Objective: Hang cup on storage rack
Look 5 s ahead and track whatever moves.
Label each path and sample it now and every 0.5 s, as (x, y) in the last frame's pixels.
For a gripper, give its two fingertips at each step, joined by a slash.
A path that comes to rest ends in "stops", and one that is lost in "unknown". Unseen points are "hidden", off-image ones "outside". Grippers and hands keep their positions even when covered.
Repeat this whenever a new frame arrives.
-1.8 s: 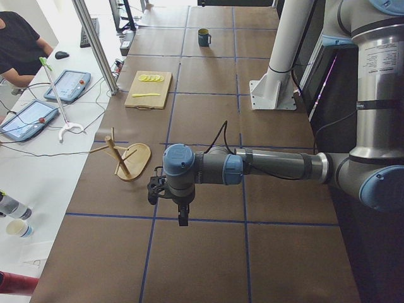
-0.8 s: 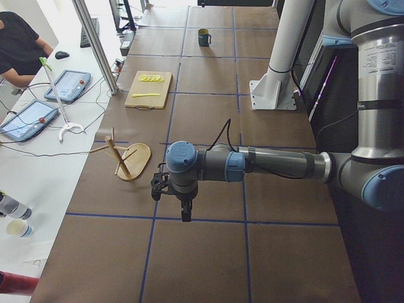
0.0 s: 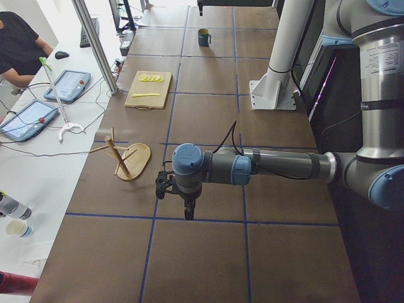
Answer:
dark teal mug with yellow interior: (204, 38) (204, 38) (204, 38) (204, 38) (204, 38) (203, 47) (201, 57) (201, 67) (201, 78) (201, 85) (201, 86)
robot's left gripper: (190, 215)/(192, 193) (191, 214)/(192, 191) (191, 214)/(192, 191) (191, 214)/(192, 191) (193, 213)/(194, 190) (194, 213)/(195, 190) (194, 213)/(195, 190) (194, 212)/(195, 189) (195, 210)/(196, 187) (195, 210)/(196, 187) (193, 207)/(194, 184)
robot's right gripper: (201, 17)/(201, 13) (200, 24)/(200, 20) (200, 31)/(200, 26) (203, 34)/(202, 30) (203, 34)/(203, 33) (202, 36)/(202, 36) (200, 50)/(200, 50) (200, 67)/(200, 67) (201, 77)/(201, 77) (202, 80)/(202, 80) (200, 81)/(202, 77)

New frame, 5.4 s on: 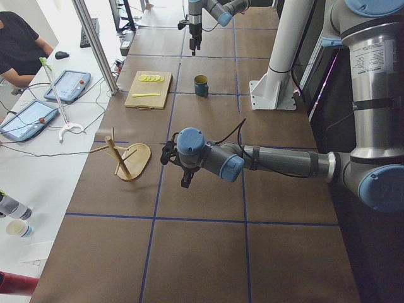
robot's left gripper: (188, 188)/(195, 168) (183, 159)/(193, 144) (186, 122)/(197, 111) (198, 104)/(207, 96) (207, 98)/(217, 89) (205, 94)/(214, 86) (203, 95)/(212, 87) (204, 95)/(213, 87) (204, 94)/(212, 88) (203, 94)/(210, 89) (204, 94)/(210, 90)
robot's right gripper: (194, 62)/(198, 56) (195, 37)/(198, 32) (197, 21)/(198, 16) (199, 11)/(199, 6) stops

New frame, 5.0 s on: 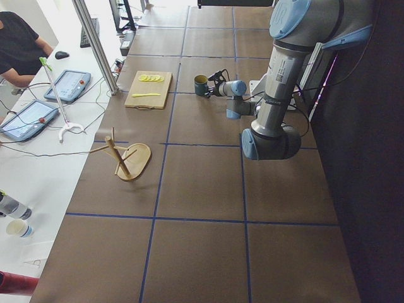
dark teal mug with yellow interior: (201, 86) (201, 85) (198, 83) (188, 77) (178, 73) (160, 89) (142, 105) (129, 111) (120, 111) (116, 114) (116, 117)
robot's left gripper: (204, 94)/(210, 90) (205, 93)/(208, 91) (204, 91)/(206, 89) (196, 81)/(198, 79) (188, 79)/(190, 76) (180, 89)/(181, 85) (161, 99)/(160, 95) (143, 109)/(141, 105) (132, 105)/(129, 102) (126, 107)/(123, 105) (126, 112)/(123, 110)

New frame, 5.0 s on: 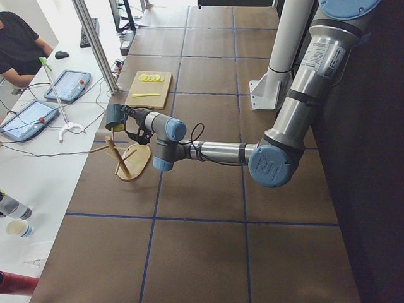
dark teal mug with yellow interior: (116, 117) (116, 121) (116, 126) (117, 130) (117, 132) (117, 133) stops
robot's left gripper: (126, 112)/(123, 110) (126, 117)/(122, 116) (126, 121)/(122, 120) (126, 125)/(123, 124) (128, 127)/(123, 126) (135, 130)/(120, 126) (142, 139)/(129, 129) (145, 158)/(140, 141) (142, 176)/(143, 156) (138, 195)/(143, 175) (132, 212)/(138, 193)

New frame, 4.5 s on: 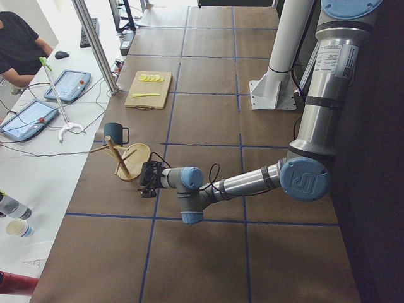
robot's left gripper: (138, 193)/(143, 174) (132, 211)/(138, 193) (135, 215)/(140, 194) (142, 213)/(148, 192) (176, 216)/(179, 194) (194, 215)/(196, 193) (197, 221)/(200, 198) (196, 220)/(200, 198) (190, 213)/(196, 191) (189, 218)/(194, 196) (180, 218)/(185, 196)

